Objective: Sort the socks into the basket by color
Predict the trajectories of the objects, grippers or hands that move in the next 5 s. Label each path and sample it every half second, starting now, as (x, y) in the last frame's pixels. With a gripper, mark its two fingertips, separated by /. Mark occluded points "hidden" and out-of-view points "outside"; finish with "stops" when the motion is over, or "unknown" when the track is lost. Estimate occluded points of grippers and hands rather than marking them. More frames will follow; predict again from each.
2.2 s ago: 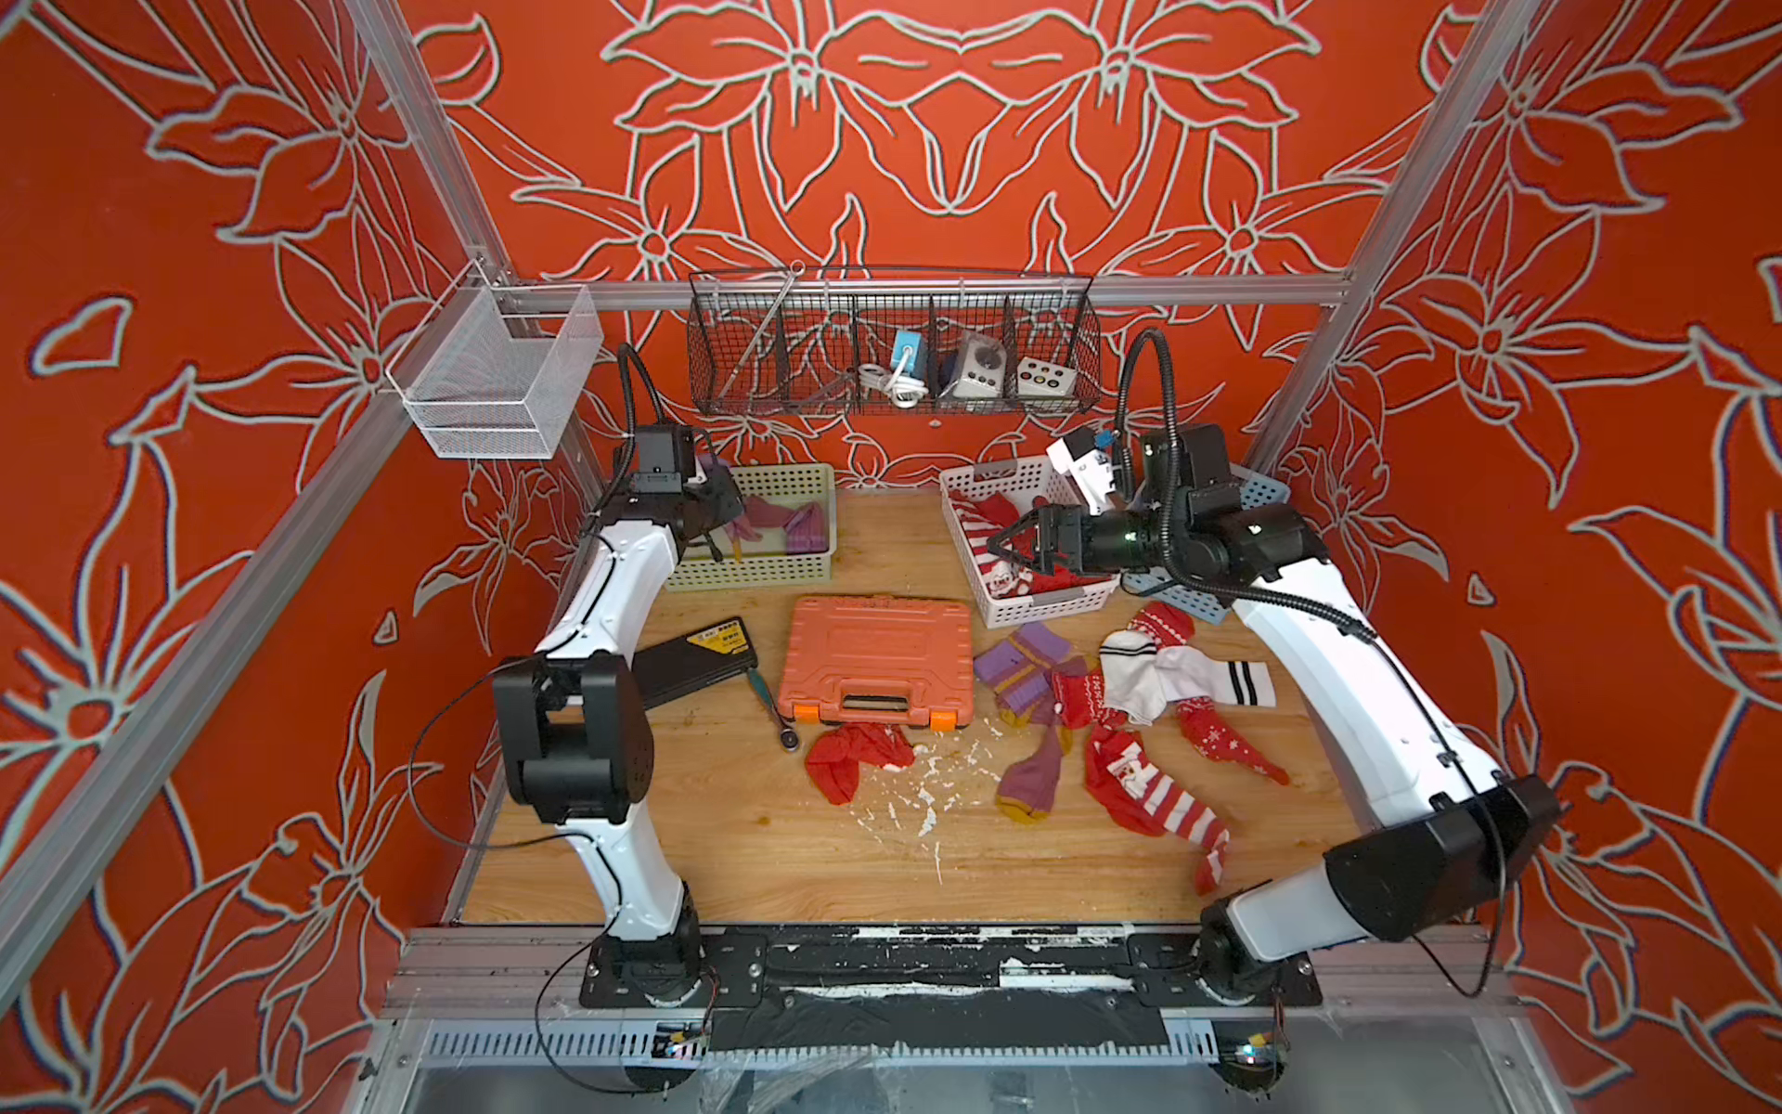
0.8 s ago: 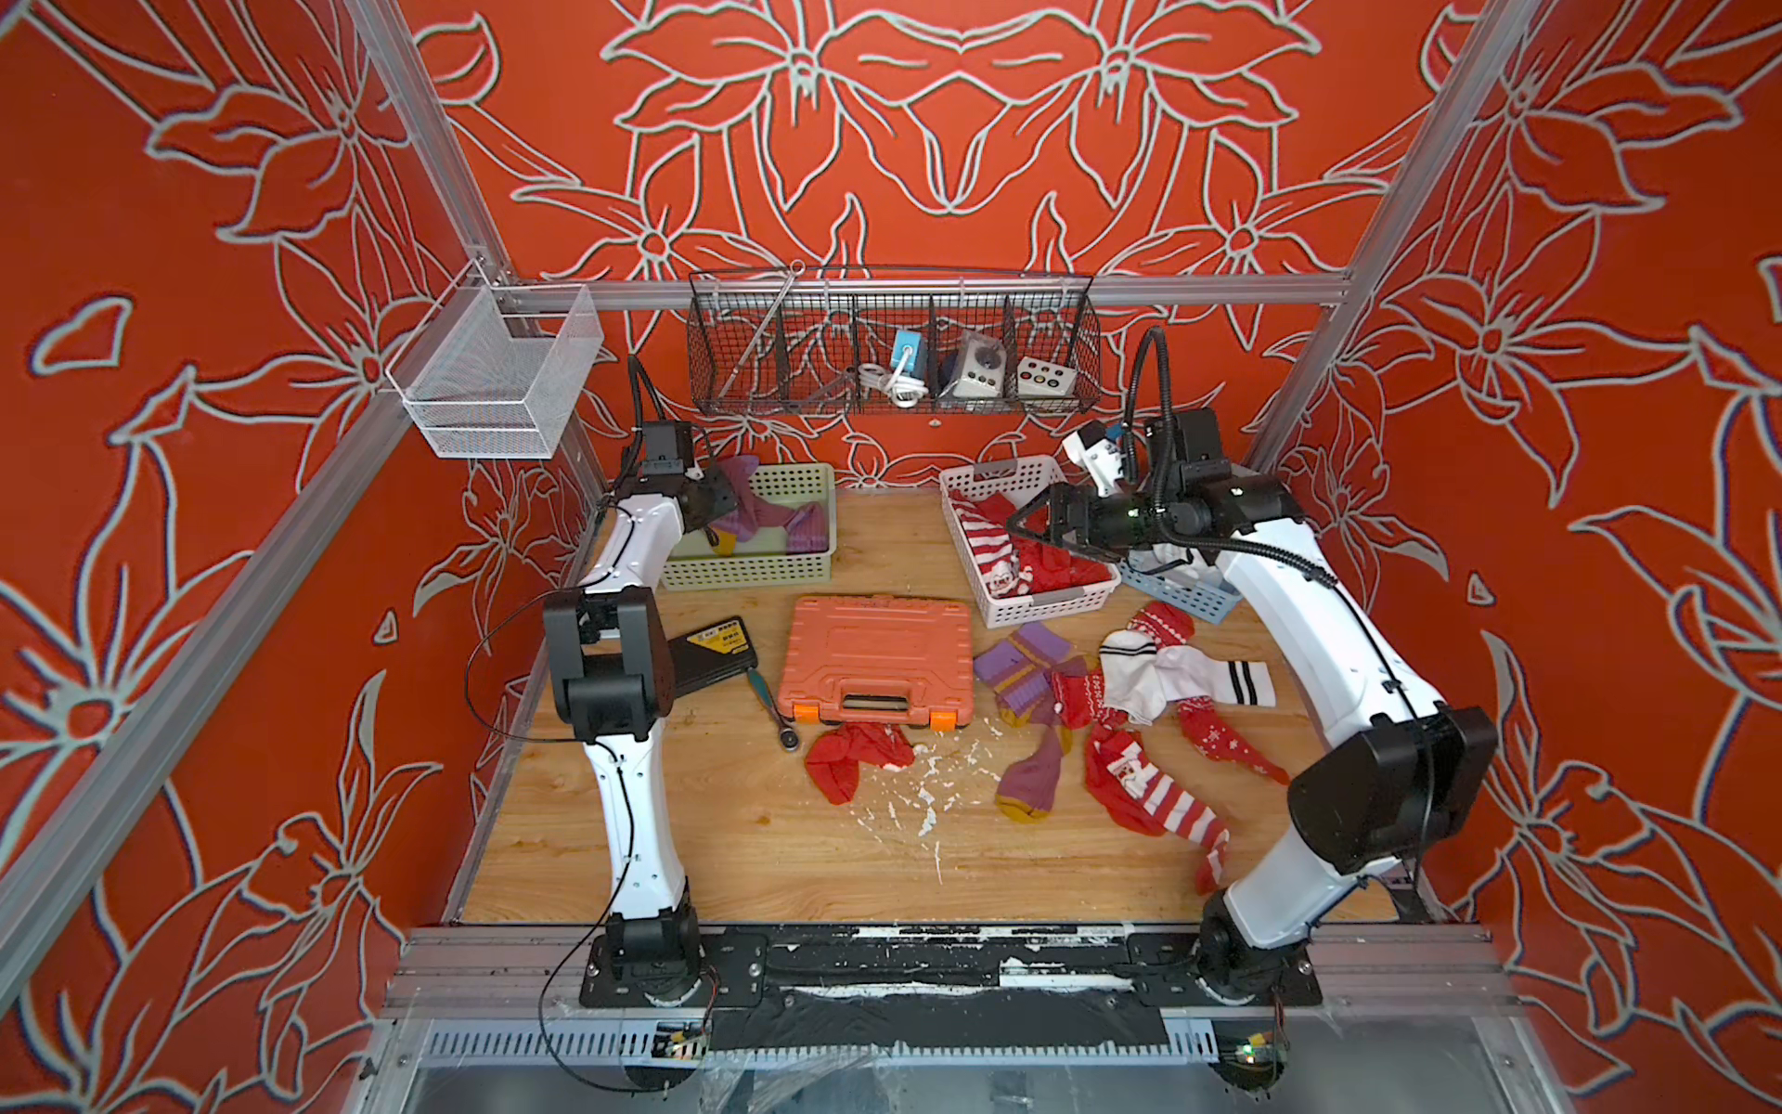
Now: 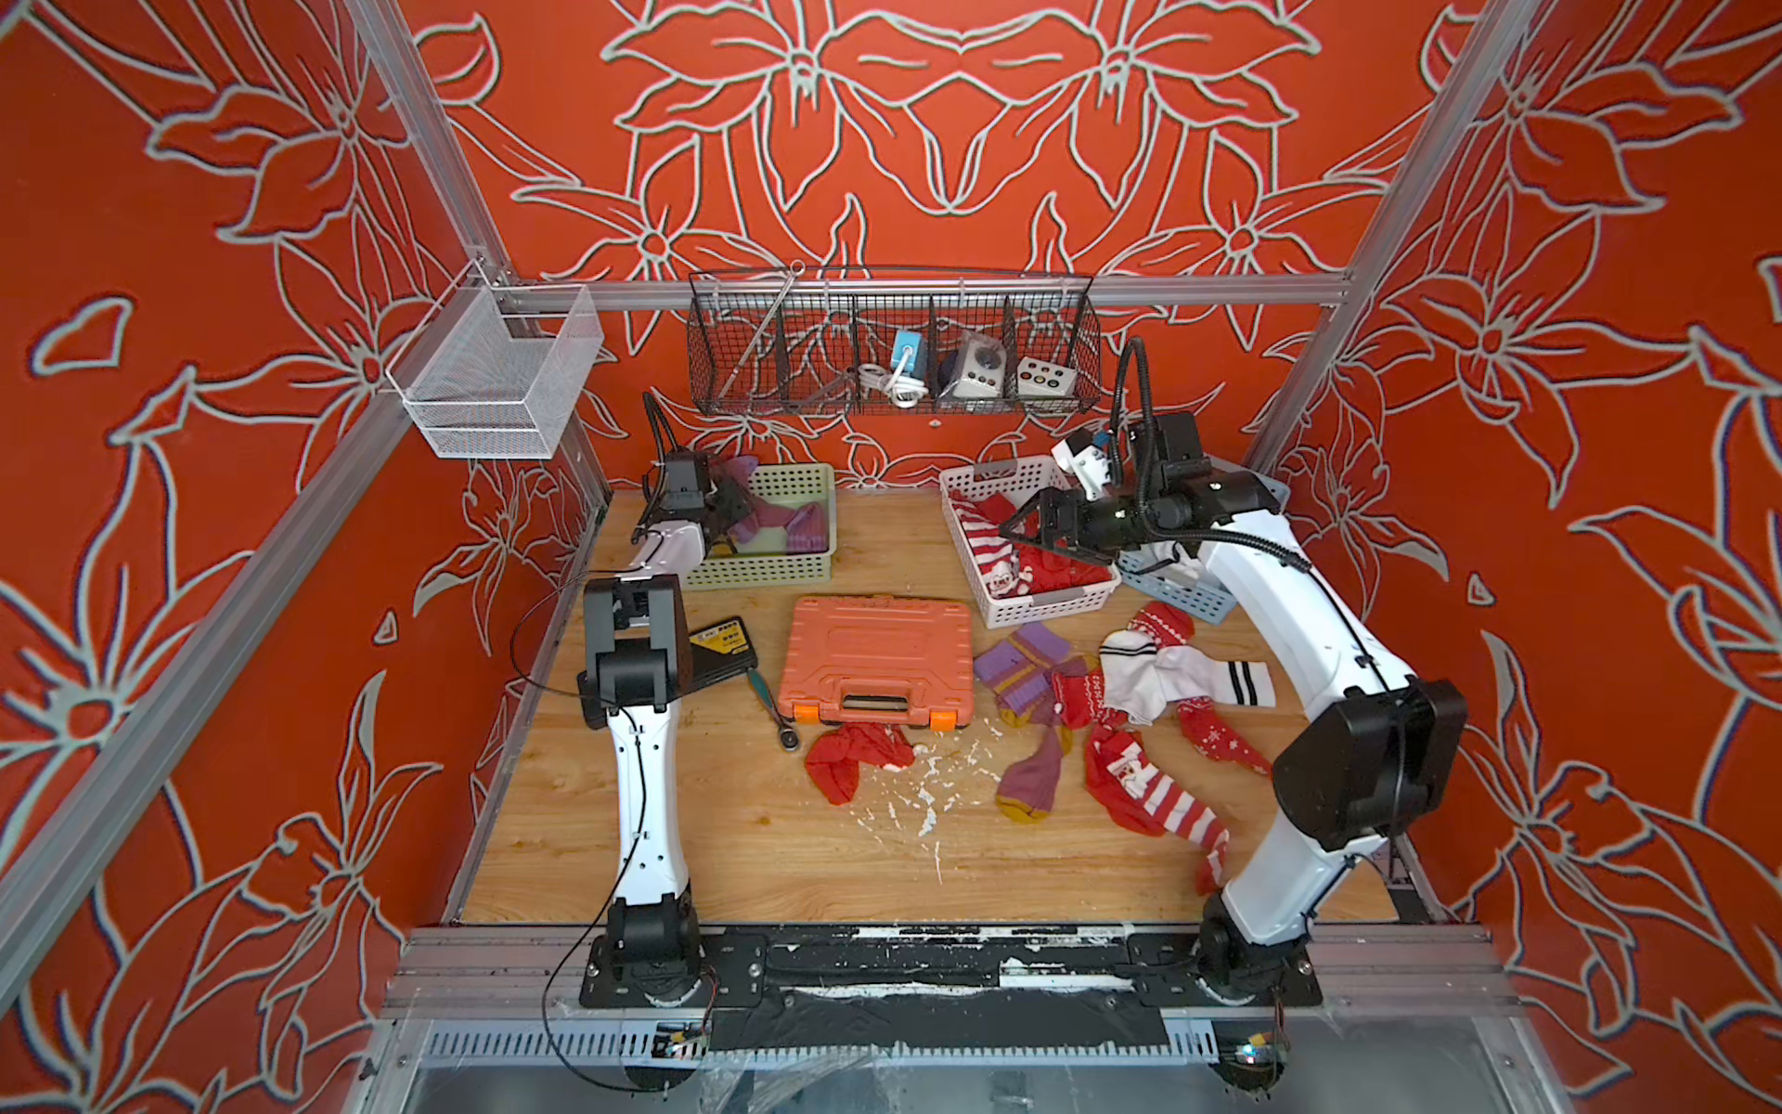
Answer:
purple sock with yellow cuff: (1036, 763) (1036, 763) (1036, 763) (1036, 763) (1036, 763) (1036, 763) (1036, 763) (1035, 767) (1031, 757) (1020, 690) (1009, 650)
left gripper: (743, 504)/(732, 518) (741, 507)/(730, 521) (741, 524)/(724, 551) (727, 496)/(710, 524) (719, 514)/(702, 542) (726, 534)/(709, 562) (781, 556)/(767, 585) (798, 561)/(782, 592) (821, 565)/(806, 597) (898, 580)/(870, 616) (956, 599)/(918, 636)
right gripper: (1002, 524)/(1019, 546) (1000, 524)/(1016, 546) (1000, 524)/(1016, 546) (1002, 524)/(1019, 546) (993, 616)/(1016, 634) (990, 699)/(1018, 712) (1009, 736)/(1040, 745) (1027, 740)/(1049, 746) (1041, 721)/(1052, 728) (1035, 661)/(1043, 671) (1020, 627)/(1028, 635)

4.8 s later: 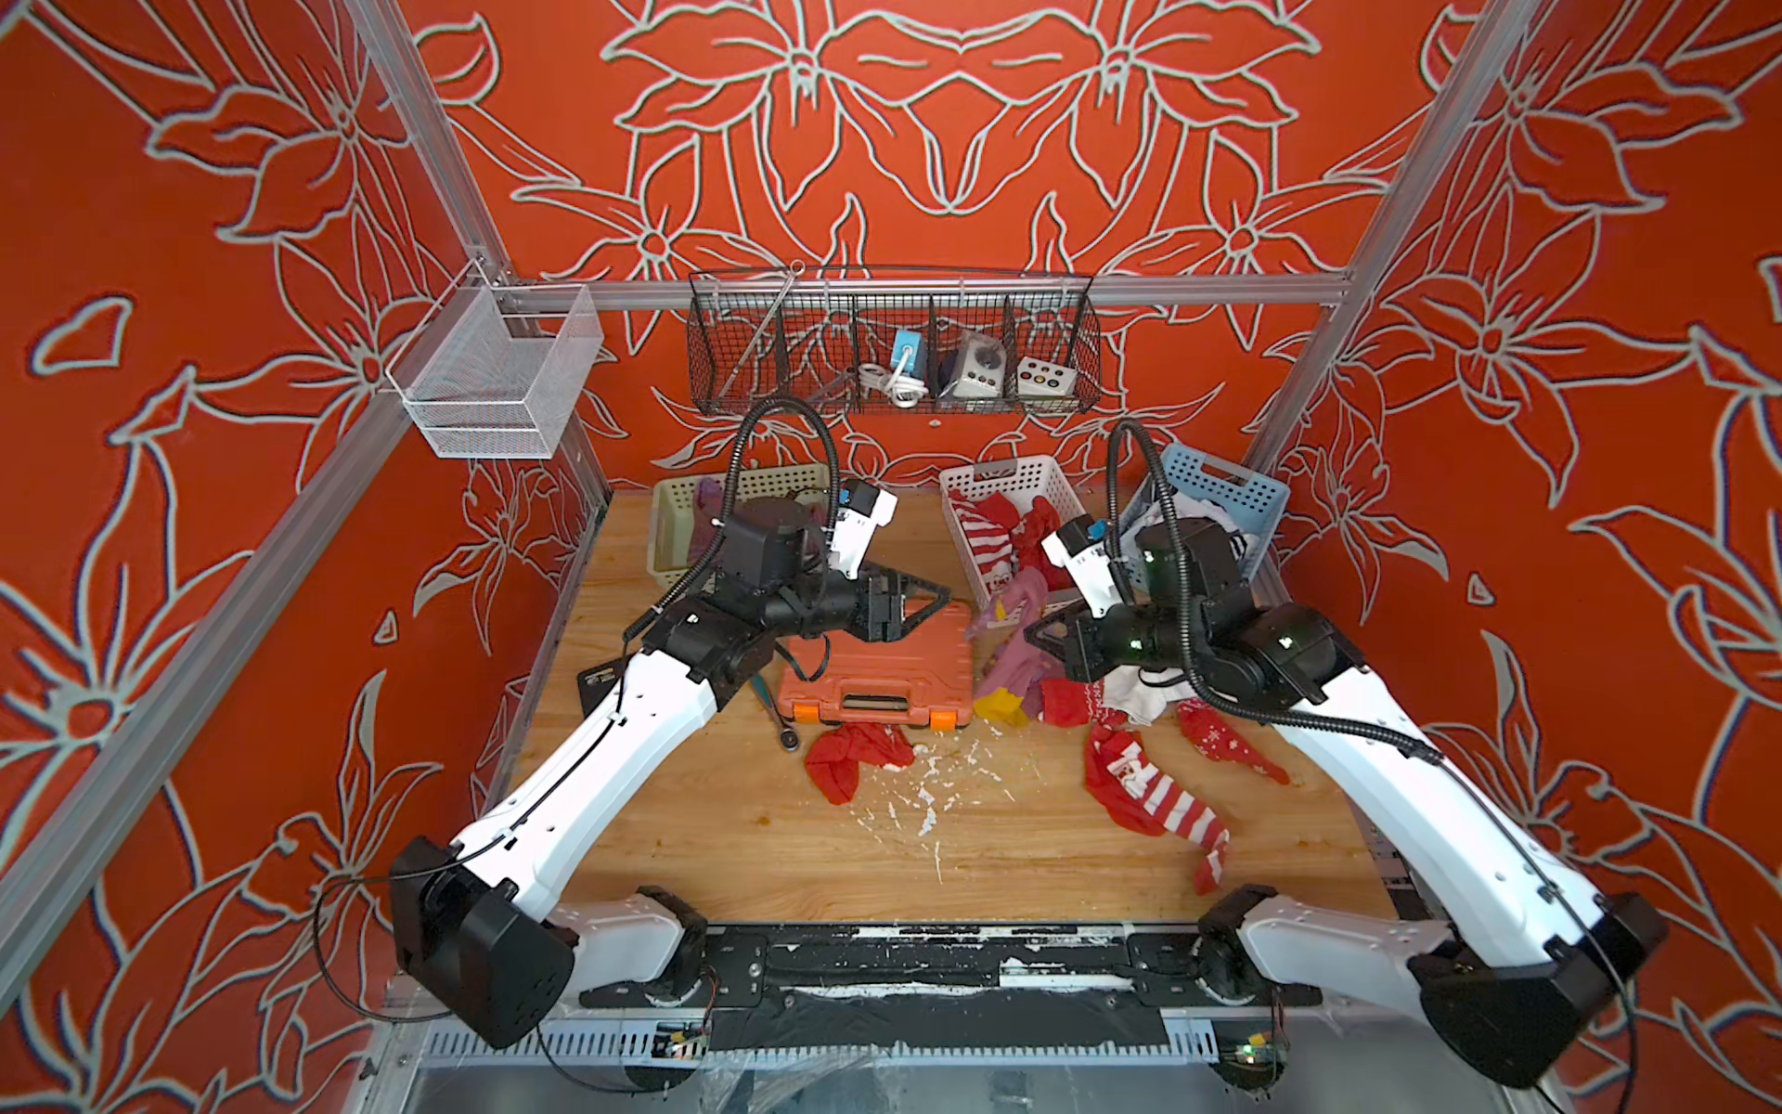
purple sock with yellow cuff: (1013, 654) (1003, 643) (993, 632) (1001, 632) (1008, 629) (1008, 624) (1000, 629) (883, 578) (774, 529) (730, 507) (716, 507)
left gripper: (949, 593)/(910, 629) (965, 607)/(928, 646) (980, 621)/(946, 662) (1003, 626)/(969, 662) (1019, 624)/(986, 657) (1030, 624)/(1002, 643) (1008, 615)/(994, 629) (895, 554)/(886, 569) (791, 499)/(785, 515) (746, 471)/(741, 487) (727, 468)/(721, 485)
right gripper: (1025, 632)/(1033, 641) (1013, 618)/(1022, 627) (1002, 604)/(1010, 613) (997, 598)/(1006, 607) (1000, 593)/(1008, 604) (988, 588)/(1000, 604) (983, 582)/(1005, 615) (1001, 576)/(1030, 611) (1016, 568)/(1050, 604) (1028, 554)/(1052, 585) (1025, 532)/(1047, 563)

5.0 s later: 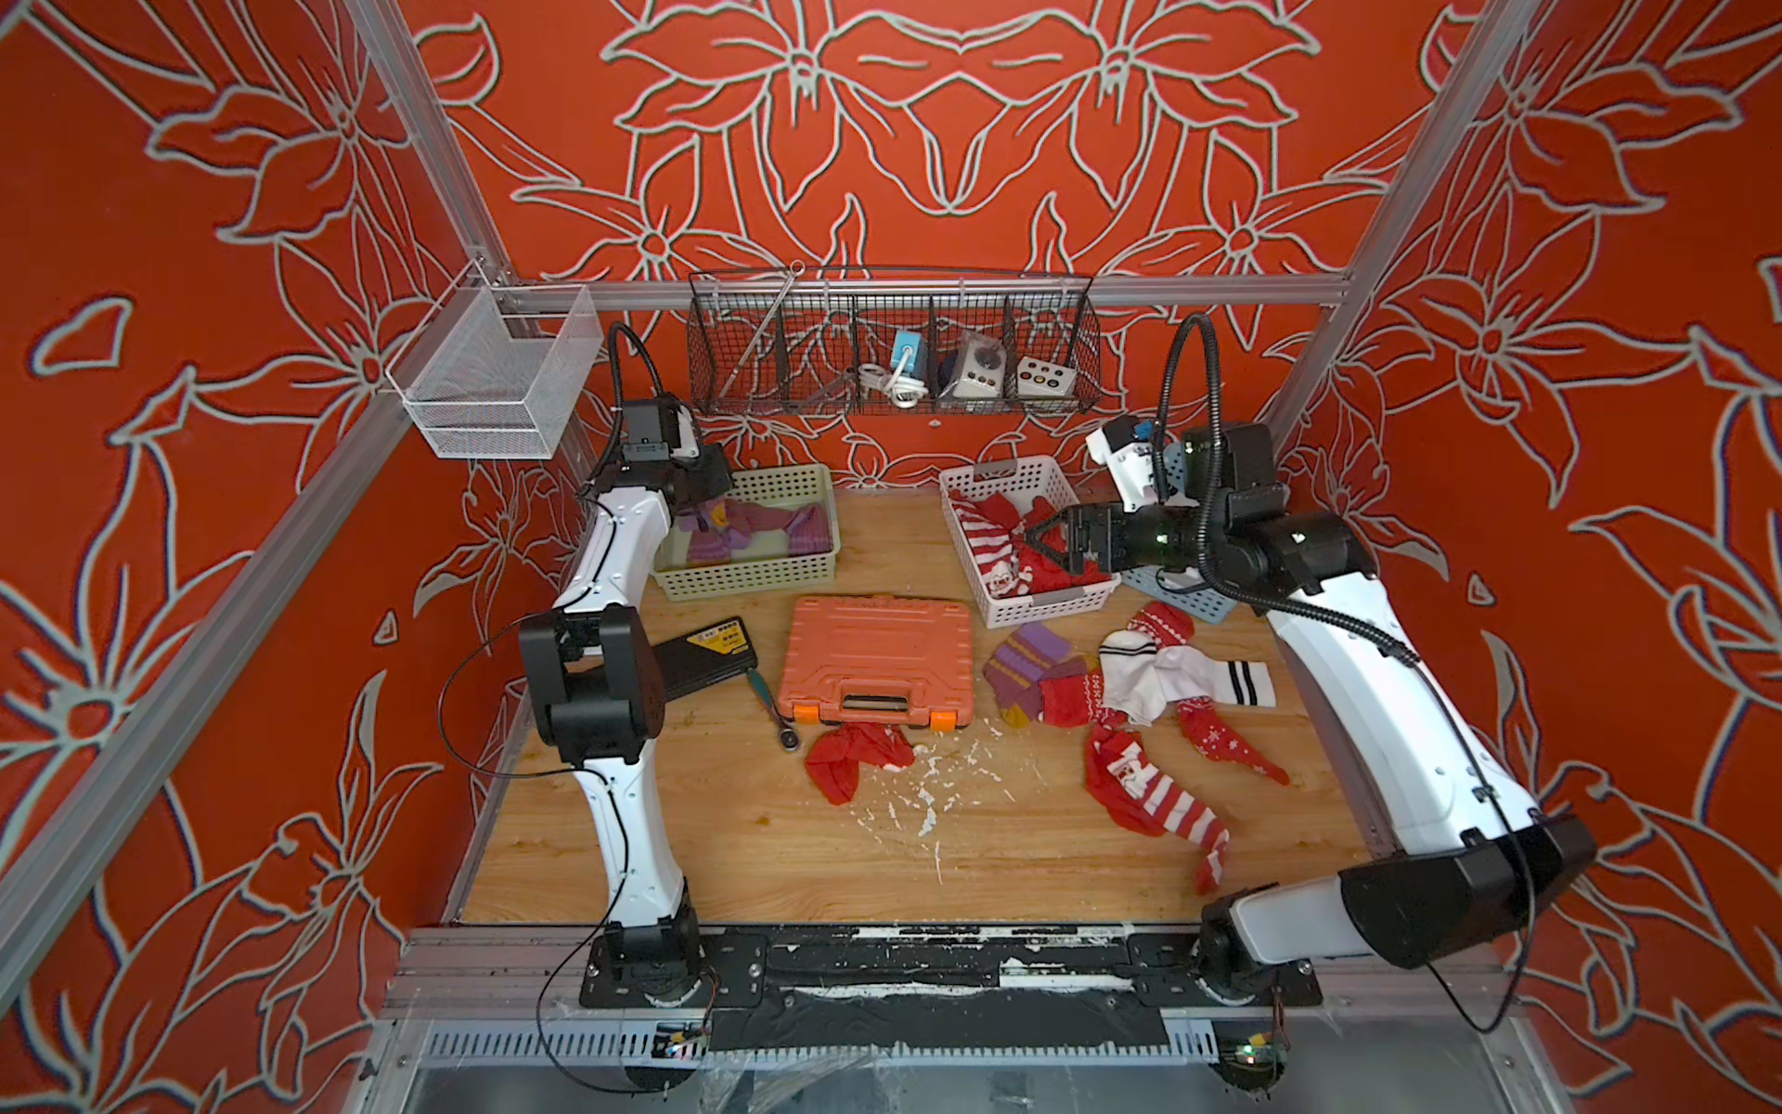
purple sock with orange stripes: (1028, 668) (1028, 668) (1028, 668) (1028, 668) (1028, 668) (1028, 668) (1027, 675) (1019, 676) (992, 660) (981, 649) (970, 637)
left gripper: (727, 468)/(721, 485) (734, 468)/(726, 490) (742, 468)/(731, 495) (741, 488)/(728, 516) (763, 518)/(749, 548) (791, 549)/(777, 582) (800, 556)/(783, 589) (831, 571)/(809, 607) (900, 610)/(868, 652) (930, 625)/(904, 669) (960, 640)/(940, 687)
right gripper: (1025, 532)/(1047, 563) (1021, 527)/(1043, 556) (1017, 522)/(1039, 550) (1012, 561)/(1034, 584) (1000, 615)/(1023, 635) (986, 671)/(1011, 688) (990, 685)/(1012, 695) (1004, 677)/(1014, 683) (994, 641)/(1003, 649) (983, 628)/(991, 636) (971, 615)/(979, 623)

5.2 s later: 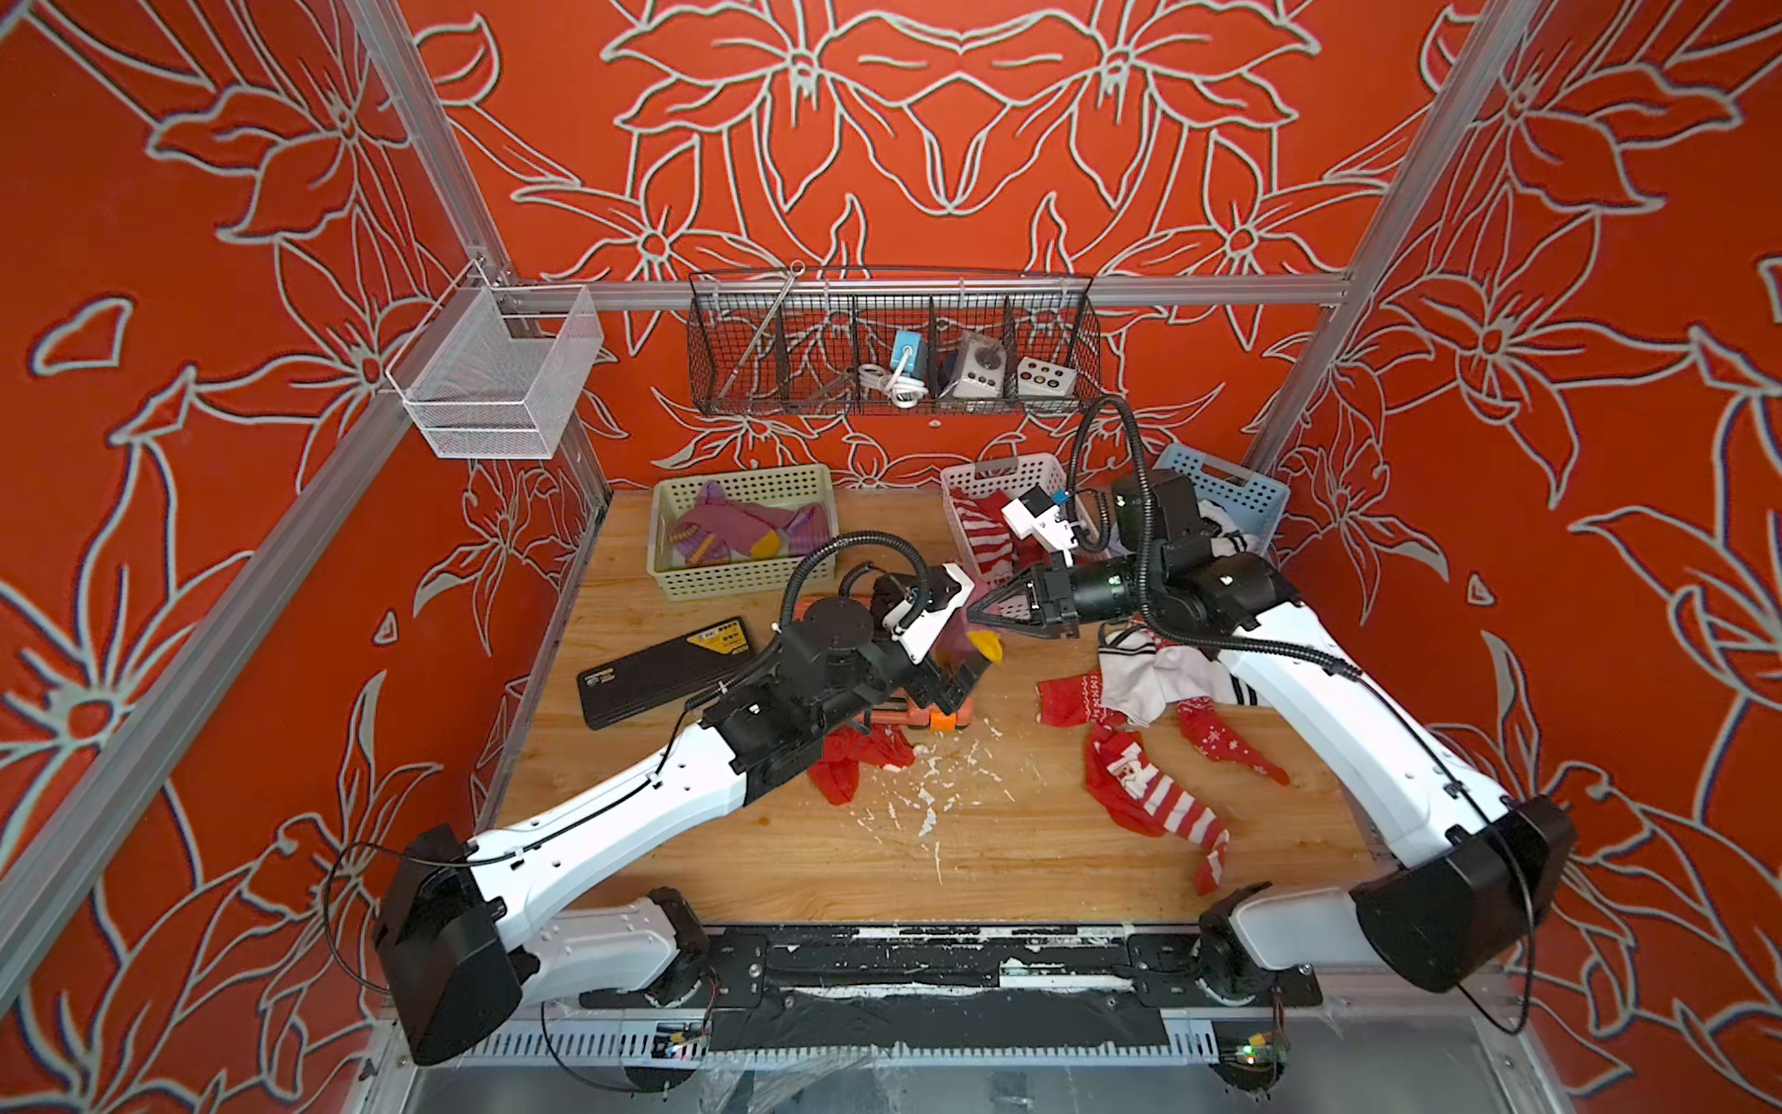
purple sock with orange stripes: (966, 632) (958, 631) (945, 625) (894, 610) (839, 607) (813, 600) (767, 581) (735, 563) (713, 545) (713, 529) (721, 532)
left gripper: (972, 646)/(955, 693) (967, 637)/(953, 670) (954, 627)/(944, 649) (900, 610)/(892, 628) (850, 588)/(842, 605) (824, 576)/(818, 593) (779, 545)/(773, 561) (743, 522)/(738, 538) (718, 503)/(712, 518) (716, 485)/(707, 501) (727, 494)/(711, 520)
right gripper: (966, 610)/(975, 618) (969, 601)/(982, 618) (977, 590)/(995, 616) (995, 587)/(1018, 615) (1002, 606)/(1029, 629) (1007, 623)/(1042, 641) (1012, 627)/(1046, 643) (1016, 615)/(1047, 632) (1019, 601)/(1047, 618) (1019, 585)/(1047, 602) (1019, 582)/(1047, 599)

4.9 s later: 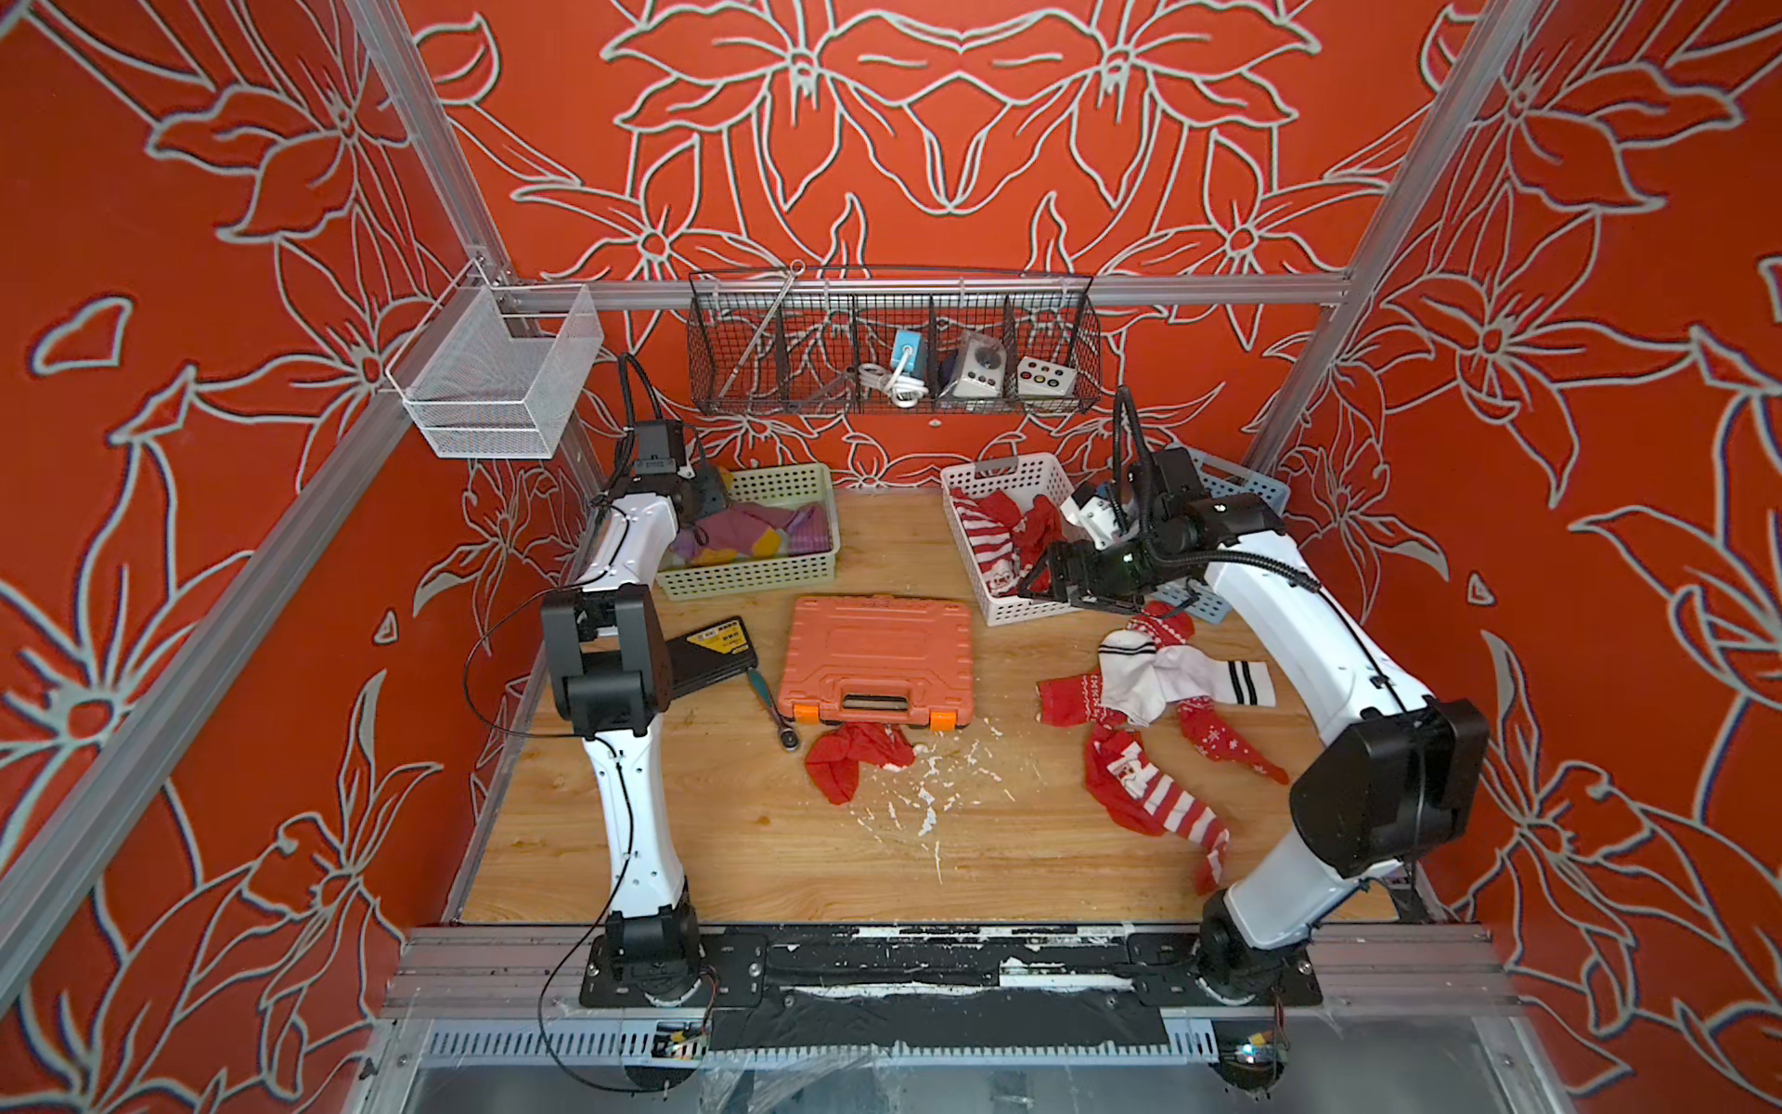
red sock: (852, 758) (852, 758) (852, 758) (852, 758) (852, 758) (852, 758) (863, 755) (875, 732) (951, 636) (1012, 570) (1028, 557)
left gripper: (727, 493)/(710, 518) (727, 499)/(713, 526) (721, 485)/(707, 512) (798, 587)/(786, 619) (846, 716)/(835, 749) (866, 744)/(855, 780) (863, 758)/(855, 769) (868, 730)/(862, 743) (936, 626)/(930, 640) (999, 557)/(993, 571) (1022, 563)/(1011, 579)
right gripper: (1019, 582)/(1047, 599) (1019, 579)/(1047, 599) (1019, 588)/(1047, 607) (1032, 617)/(1059, 630) (1039, 629)/(1066, 641) (1041, 635)/(1072, 646) (1041, 635)/(1072, 646) (1039, 635)/(1070, 646) (1054, 624)/(1083, 642) (1077, 619)/(1101, 641) (1089, 629)/(1111, 649)

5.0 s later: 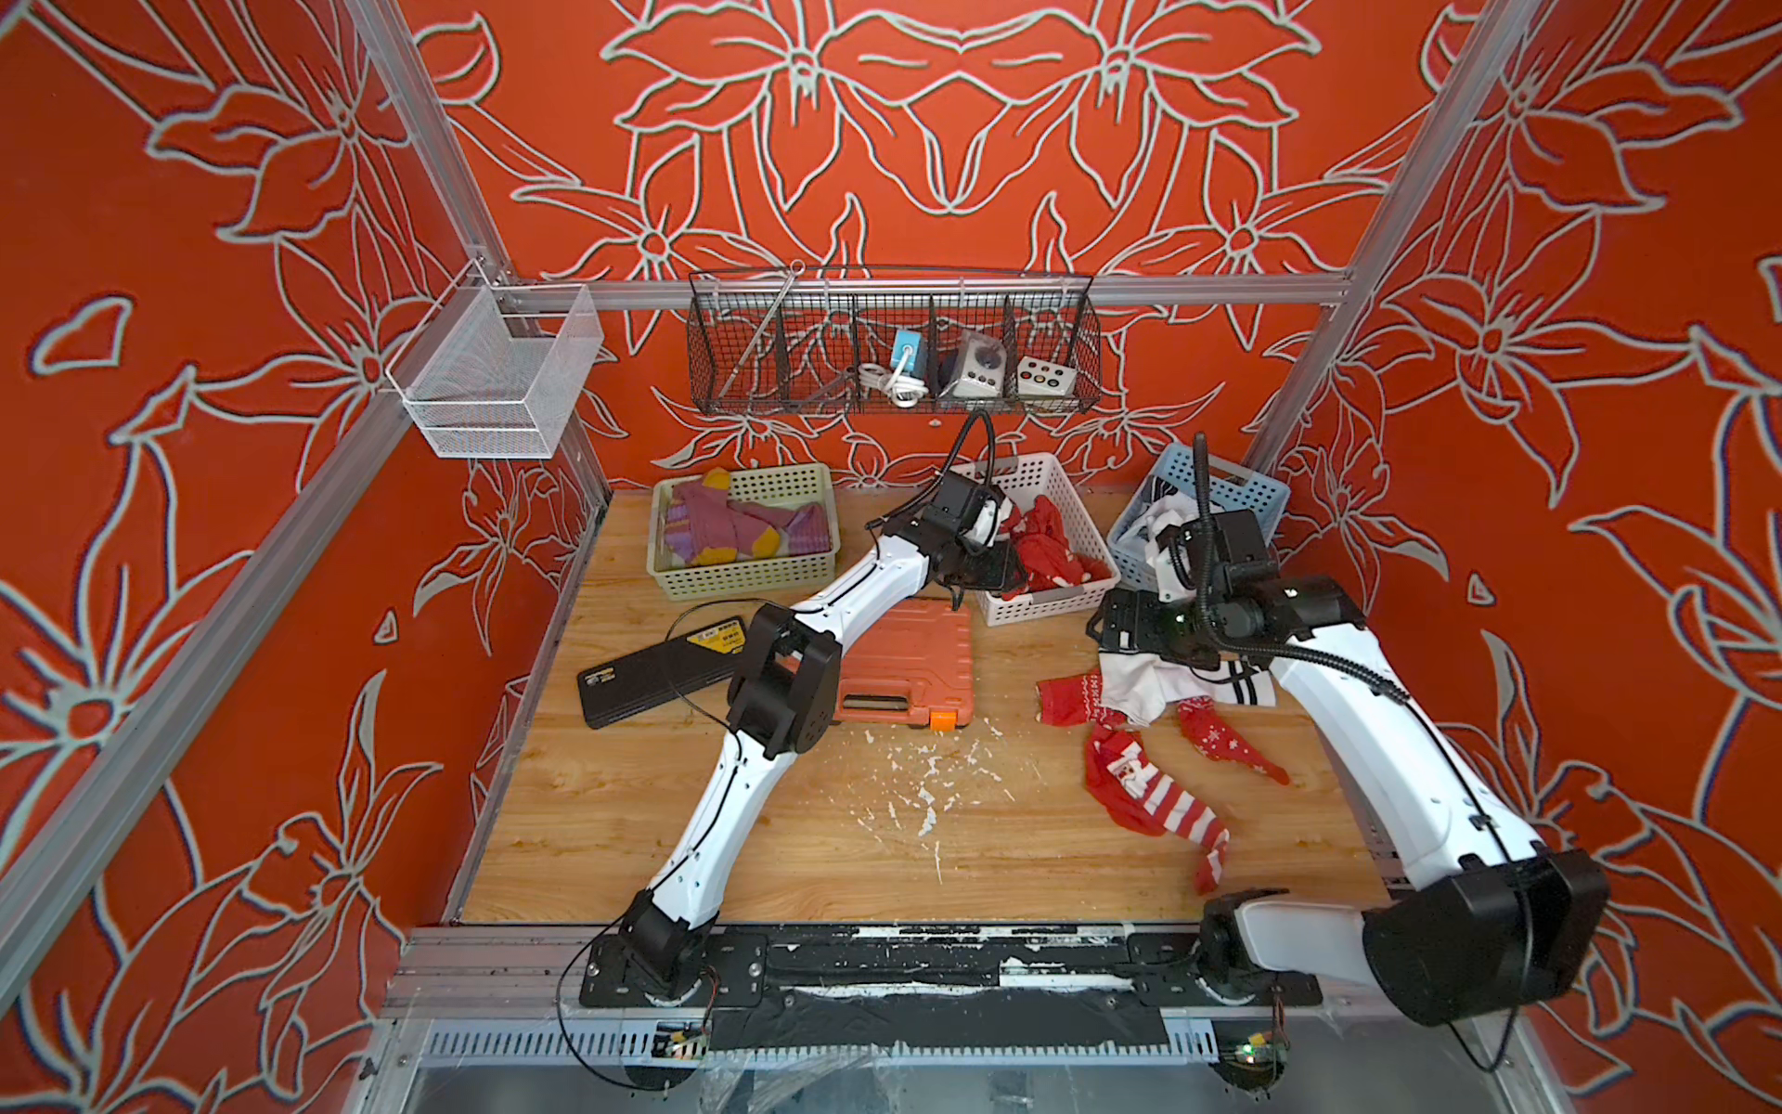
red and white striped sock: (1169, 802) (1169, 802) (1169, 802) (1169, 802) (1168, 794) (1152, 726) (1099, 597) (1058, 524) (1042, 538) (1030, 549) (1030, 551)
left gripper: (1022, 563)/(1011, 579) (1036, 551)/(1023, 575) (1017, 540)/(999, 568) (966, 556)/(944, 582) (931, 576)/(908, 604) (925, 575)/(900, 603) (911, 571)/(887, 600) (888, 567)/(866, 598) (873, 565)/(852, 595) (860, 563)/(840, 593) (858, 563)/(838, 593)
right gripper: (1089, 629)/(1111, 649) (1085, 651)/(1111, 667) (1090, 677)/(1118, 688) (1098, 729)/(1125, 736) (1116, 736)/(1127, 742) (1114, 657)/(1124, 663) (1084, 536)/(1091, 544) (1050, 475)/(1056, 484) (1036, 508)/(1045, 519) (1022, 535)/(1036, 548) (1013, 538)/(1036, 554)

